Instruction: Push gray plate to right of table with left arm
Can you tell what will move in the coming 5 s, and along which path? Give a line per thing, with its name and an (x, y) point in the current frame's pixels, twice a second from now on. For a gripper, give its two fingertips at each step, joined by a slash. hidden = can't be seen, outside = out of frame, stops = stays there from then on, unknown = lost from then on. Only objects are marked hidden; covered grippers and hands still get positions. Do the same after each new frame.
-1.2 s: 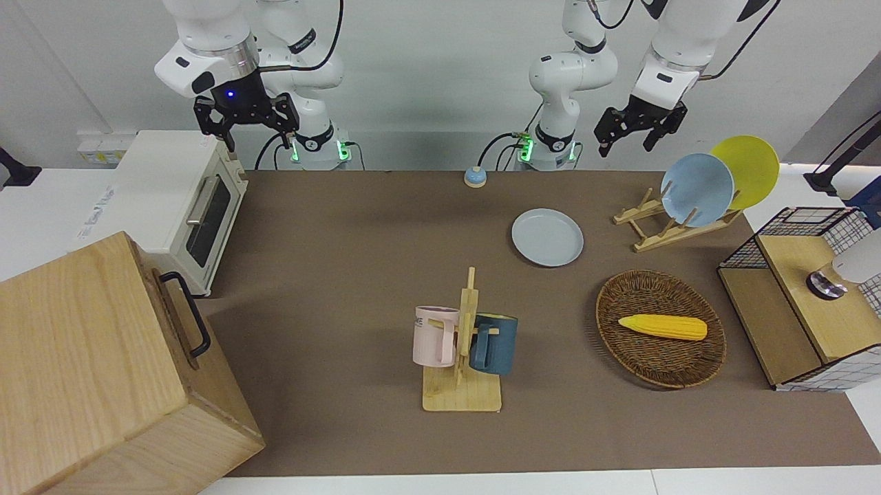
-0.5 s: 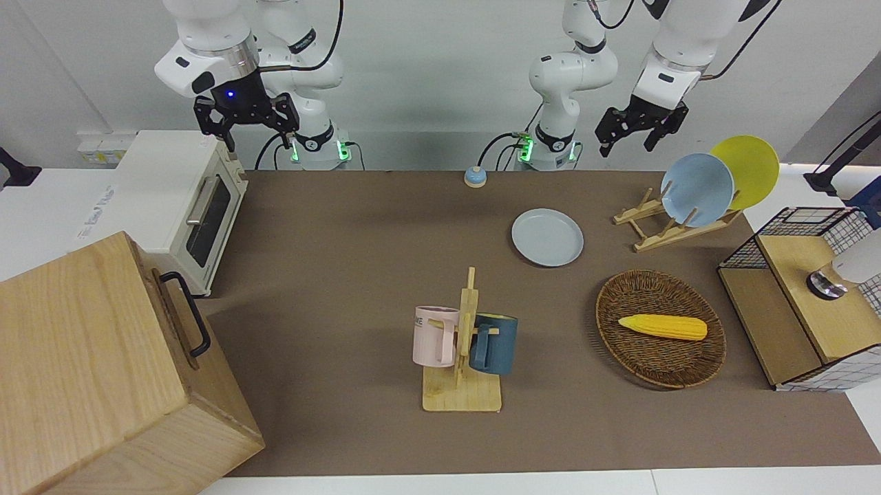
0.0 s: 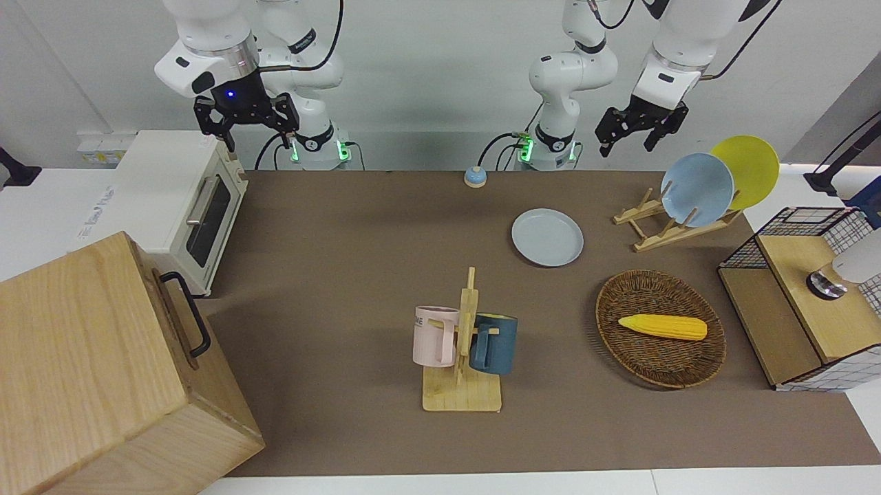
gray plate: (548, 237) (548, 237) (548, 237) (548, 237) (548, 237) (548, 237) (548, 237) (548, 237) (548, 237) (541, 238) (529, 240)
robot's left gripper: (605, 153)/(646, 147) (602, 153)/(643, 147) (588, 151)/(630, 146) (592, 152)/(633, 146) (602, 156)/(641, 151) (595, 177)/(633, 172) (581, 205)/(614, 200) (574, 217)/(606, 211) (567, 231)/(595, 226) (570, 235)/(581, 233) (564, 235)/(566, 235)

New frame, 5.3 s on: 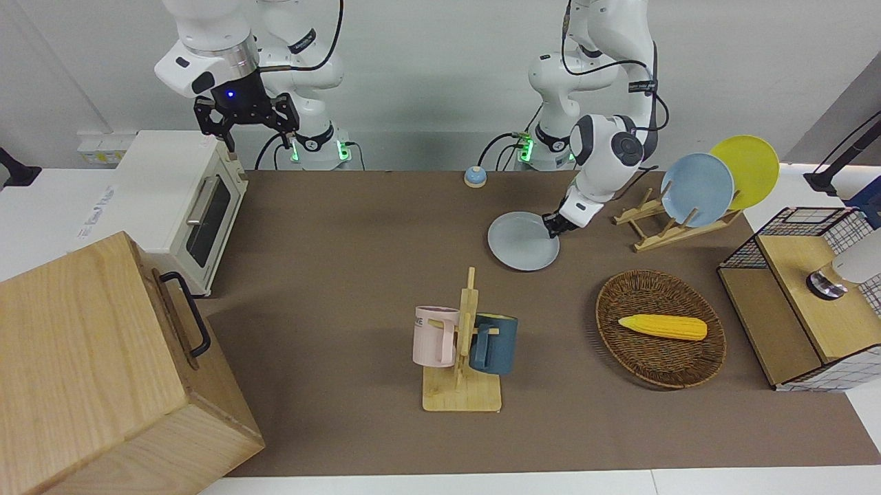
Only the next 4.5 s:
gray plate: (523, 241) (478, 235) (442, 233) (413, 232) (398, 232) (382, 234) stops
robot's left gripper: (551, 235)/(552, 235) (510, 228)/(511, 228) (470, 225)/(471, 224) (443, 225)/(444, 225) (427, 225)/(428, 225) (411, 227)/(414, 226) (409, 231)/(436, 230) (466, 221)/(501, 222) (544, 195)/(582, 194) (572, 161)/(613, 159)

